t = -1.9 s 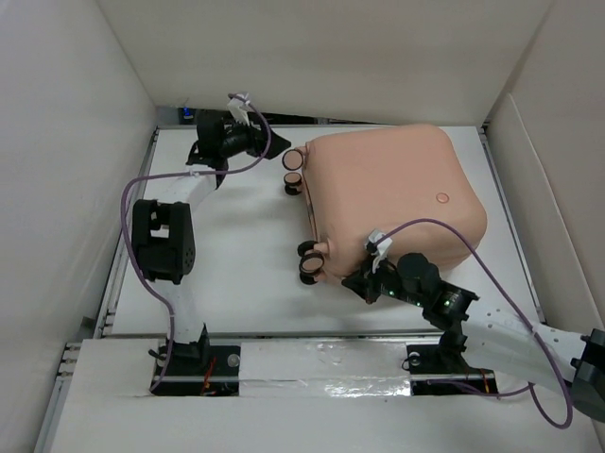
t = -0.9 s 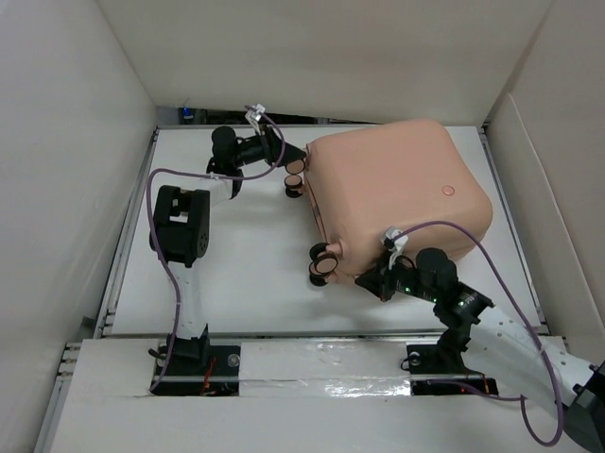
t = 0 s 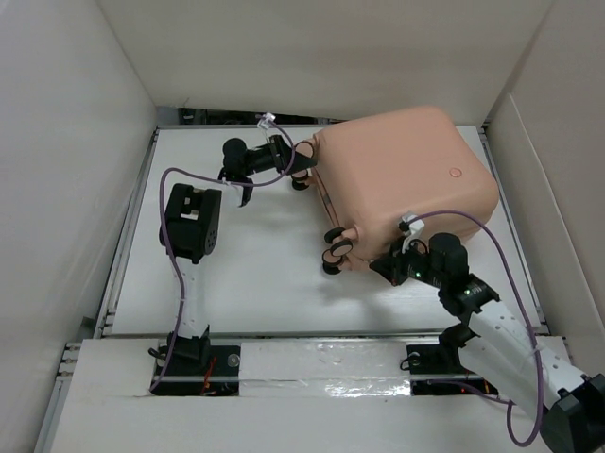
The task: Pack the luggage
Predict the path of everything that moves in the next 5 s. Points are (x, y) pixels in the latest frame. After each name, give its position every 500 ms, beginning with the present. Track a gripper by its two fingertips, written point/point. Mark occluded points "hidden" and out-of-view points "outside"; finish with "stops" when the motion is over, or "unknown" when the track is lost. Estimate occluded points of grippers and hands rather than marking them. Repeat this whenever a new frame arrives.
pink hard-shell suitcase: (402, 188) (402, 188) (402, 188) (353, 169) (340, 167) (345, 174) (355, 179) (344, 178) (338, 177) (337, 177) (336, 170)
robot's left gripper: (311, 159)/(316, 161) (311, 146)/(317, 149) (312, 146)/(316, 149) (265, 172)/(271, 169) (254, 177)/(258, 171) (267, 193)/(272, 187) (275, 186)/(283, 182) (270, 200)/(278, 196) (261, 201)/(270, 197) (236, 192)/(256, 186) (336, 213)/(362, 227)
robot's right gripper: (370, 262)/(370, 262) (371, 262)/(371, 262) (369, 262)/(369, 262) (366, 247)/(366, 247) (344, 248)/(344, 248) (365, 253)/(365, 253) (377, 262)/(377, 262) (385, 255)/(385, 255) (388, 249)/(388, 249) (385, 249)/(385, 249) (386, 238)/(386, 238)

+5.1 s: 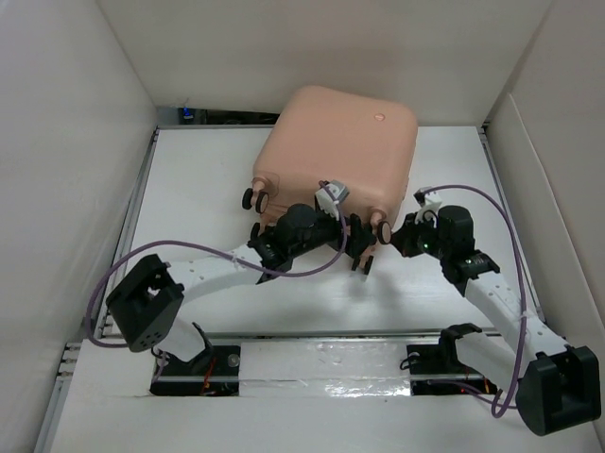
pink hard-shell suitcase: (336, 169) (336, 168) (340, 163) (372, 155) (380, 158) (378, 176) (379, 178) (379, 178) (354, 174) (324, 170) (353, 171)
robot's left gripper: (349, 219)/(374, 235) (372, 225)/(393, 241) (382, 221)/(395, 229) (395, 210)/(406, 212) (358, 205)/(370, 204) (260, 155)/(289, 149) (265, 160)/(295, 171) (279, 169)/(294, 178) (285, 185)/(300, 191) (289, 232)/(309, 232) (321, 230)/(339, 230)
robot's right gripper: (387, 237)/(387, 237) (386, 236)/(386, 236) (380, 237)/(380, 237) (380, 229)/(380, 229) (364, 235)/(364, 235) (360, 258)/(360, 258) (364, 263)/(364, 263) (366, 264)/(366, 264) (382, 248)/(382, 248) (387, 222)/(387, 222) (333, 241)/(333, 241)

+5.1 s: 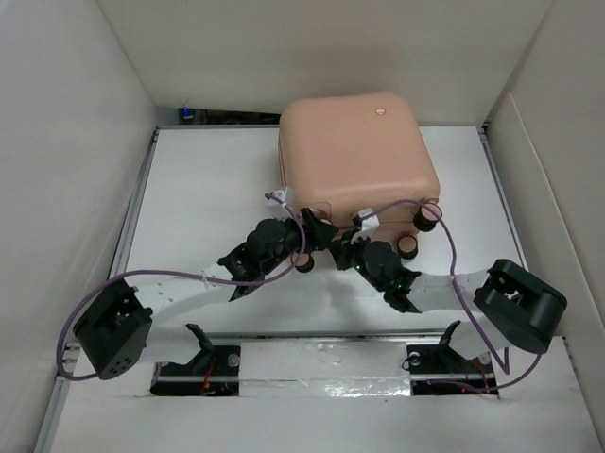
pink hard-shell suitcase: (358, 171) (359, 165) (356, 164) (355, 169) (360, 168) (366, 165) (369, 163) (367, 161) (364, 152) stops
robot's left gripper: (321, 228)/(338, 228) (329, 218)/(341, 214) (338, 218)/(356, 215) (306, 199)/(328, 202) (344, 216)/(352, 218) (377, 206)/(390, 209) (338, 221)/(354, 224) (372, 233)/(388, 236) (342, 216)/(362, 218) (317, 233)/(323, 234) (333, 225)/(349, 230)
robot's right gripper: (325, 243)/(325, 243) (303, 239)/(303, 239) (312, 238)/(312, 238) (320, 250)/(320, 250) (330, 255)/(330, 255) (361, 249)/(361, 249) (380, 237)/(380, 237) (369, 244)/(369, 244) (324, 237)/(334, 235) (329, 257)/(329, 257) (367, 204)/(400, 199)

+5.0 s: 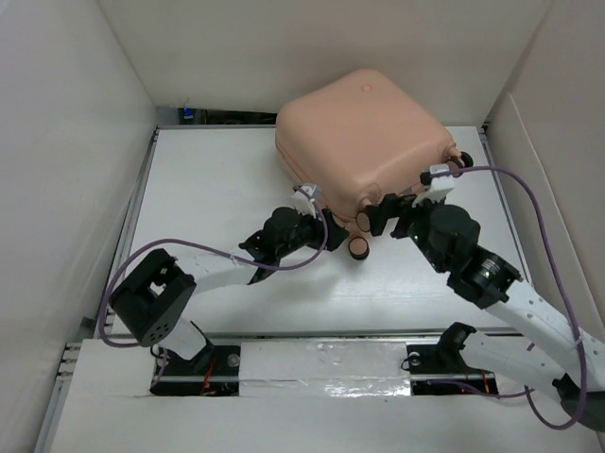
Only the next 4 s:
pink hard-shell suitcase: (364, 153) (365, 152) (367, 151) (367, 153) (366, 155) (364, 157) (361, 163) (353, 169) (326, 175)
robot's left gripper: (332, 227)/(348, 232) (341, 219)/(356, 224) (346, 218)/(354, 221) (340, 220)/(352, 224) (339, 224)/(346, 227) (338, 229)/(341, 230) (312, 223)/(315, 223) (264, 222)/(283, 218) (210, 223)/(233, 215)
robot's right gripper: (366, 205)/(399, 199) (360, 216)/(388, 207) (363, 211)/(380, 204) (353, 212)/(368, 206) (344, 215)/(358, 209) (338, 217)/(353, 211) (337, 226)/(351, 220) (316, 238)/(332, 229) (251, 259)/(278, 238)

